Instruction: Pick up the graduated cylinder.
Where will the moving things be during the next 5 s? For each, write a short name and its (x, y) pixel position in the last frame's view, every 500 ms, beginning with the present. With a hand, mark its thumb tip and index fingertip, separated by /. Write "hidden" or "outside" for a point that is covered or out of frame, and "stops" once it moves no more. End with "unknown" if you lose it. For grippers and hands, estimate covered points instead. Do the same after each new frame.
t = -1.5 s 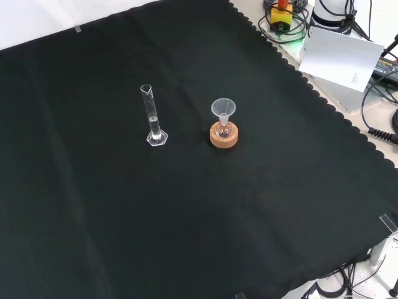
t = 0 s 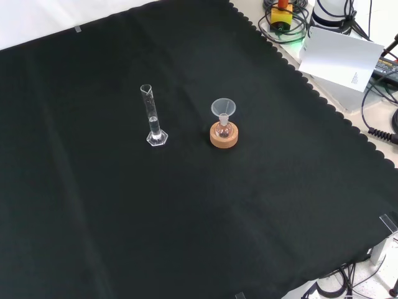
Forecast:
five-fingered robot hand: outside (197, 11)/(155, 1) (191, 47)/(147, 39) (184, 68)/(139, 59) (179, 79)/(134, 70) (176, 89)/(130, 81) (172, 98)/(128, 91) (170, 105)/(127, 100) (170, 111)/(127, 109) (169, 115)/(128, 115) (168, 116)/(129, 117)

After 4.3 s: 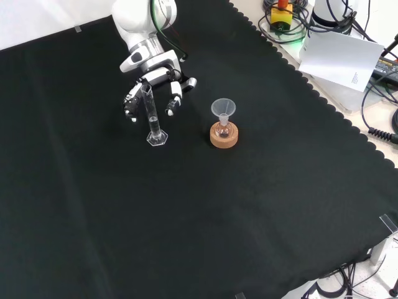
clear graduated cylinder: (152, 116) (152, 116) (152, 116) (152, 116) (152, 116) (152, 116) (152, 114) (152, 113) (152, 111) (156, 103) (160, 95)
five-fingered robot hand: (170, 114)/(127, 113) (167, 116)/(129, 116) (168, 116)/(131, 119) (168, 118)/(134, 120) (167, 118)/(137, 121) (166, 117)/(140, 120) (164, 117)/(144, 118) (162, 116)/(147, 116) (160, 115)/(151, 114) (163, 109)/(156, 108) (169, 101)/(160, 101)

